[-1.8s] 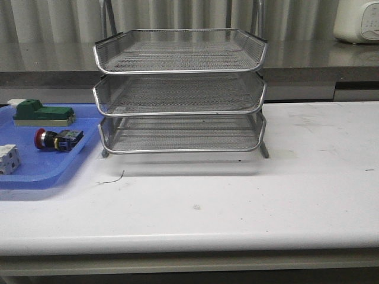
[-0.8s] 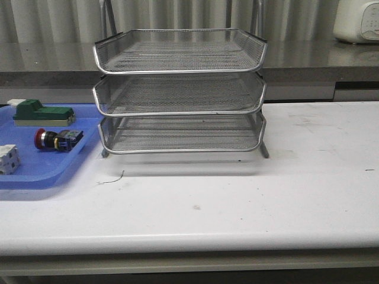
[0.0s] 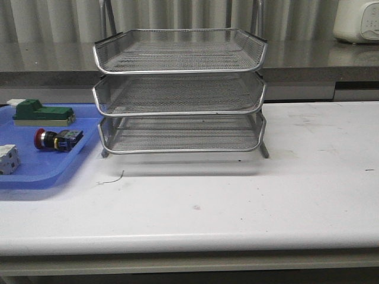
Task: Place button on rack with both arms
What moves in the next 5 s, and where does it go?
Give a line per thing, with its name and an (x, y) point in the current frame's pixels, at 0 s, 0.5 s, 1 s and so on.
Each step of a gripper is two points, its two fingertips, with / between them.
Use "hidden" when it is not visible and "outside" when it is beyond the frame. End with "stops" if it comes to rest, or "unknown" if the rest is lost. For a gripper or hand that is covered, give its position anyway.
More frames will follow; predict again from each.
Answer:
silver mesh rack tray: (179, 93) (179, 93) (179, 93) (179, 93) (179, 93) (179, 93) (179, 93) (179, 92) (179, 97) (178, 113) (177, 119)
robot's right gripper: outside outside outside outside (280, 100)/(318, 120) (244, 98)/(265, 117) (240, 103)/(255, 121) (246, 104)/(252, 112) (248, 108)/(254, 115) (265, 134)/(271, 143) (269, 153)/(281, 167)

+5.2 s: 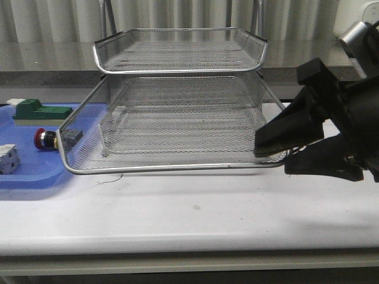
robot's left gripper: outside outside outside outside outside outside outside outside outside (19, 100)/(35, 112) (44, 132)/(58, 141)
robot's right gripper: (262, 142)/(285, 166) (316, 69)/(318, 70) outside outside outside stops

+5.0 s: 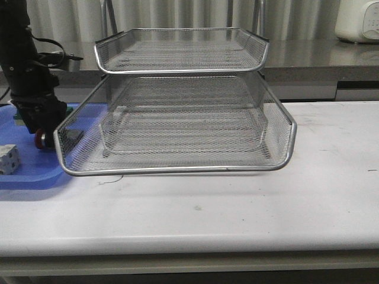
red push button switch: (58, 140) (58, 140) (60, 139) (55, 138) (13, 72) (60, 26) (104, 33) (144, 78) (176, 116) stops
robot's left gripper: (45, 134)/(59, 143) (54, 142)/(67, 151) (66, 138)/(76, 147) (62, 139)/(69, 144) (16, 79)/(27, 82) outside (184, 59)/(198, 61) (191, 109)/(204, 116) (188, 108)/(204, 117) (184, 104)/(204, 115) (181, 68)/(190, 70)

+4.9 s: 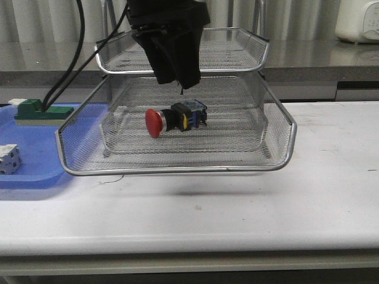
red push button switch: (176, 118) (176, 118) (176, 118) (176, 118) (176, 118) (176, 118) (176, 118) (176, 118) (176, 115) (179, 99) (180, 91)
silver mesh rack tray: (176, 122) (176, 122) (176, 122) (176, 122) (176, 122) (176, 122) (176, 122) (176, 122) (176, 119) (179, 105) (179, 97)
robot's left gripper: (183, 78)/(198, 83) outside outside outside stops
robot's right gripper: outside outside outside outside outside outside (366, 36)/(366, 36) (148, 178)/(148, 178) (159, 202)/(159, 202) (176, 158)/(176, 158) (175, 139)/(175, 139)

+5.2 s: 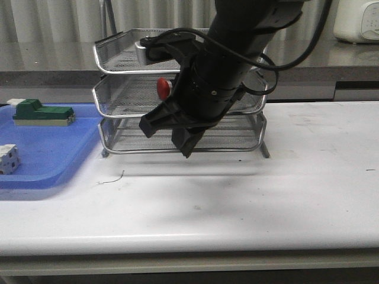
robot's right gripper: (178, 142)/(179, 142) (234, 91)/(234, 91) outside outside outside outside outside outside outside outside outside

